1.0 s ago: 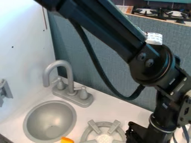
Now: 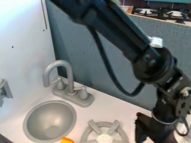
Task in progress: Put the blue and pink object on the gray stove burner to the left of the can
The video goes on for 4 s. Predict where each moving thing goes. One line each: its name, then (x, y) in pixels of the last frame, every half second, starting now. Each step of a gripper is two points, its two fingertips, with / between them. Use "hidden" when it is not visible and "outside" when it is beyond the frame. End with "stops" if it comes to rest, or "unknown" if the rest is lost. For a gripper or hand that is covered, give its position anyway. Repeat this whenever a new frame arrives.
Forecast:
blue and pink plush toy: hidden hidden hidden (161, 142) (136, 138) (110, 137) (105, 137) (102, 138) (102, 136)
black robot gripper: outside outside outside outside (129, 135)/(140, 142) (103, 135)/(114, 142) (96, 136)/(107, 142) (89, 138)/(105, 142) (90, 127)/(109, 136)

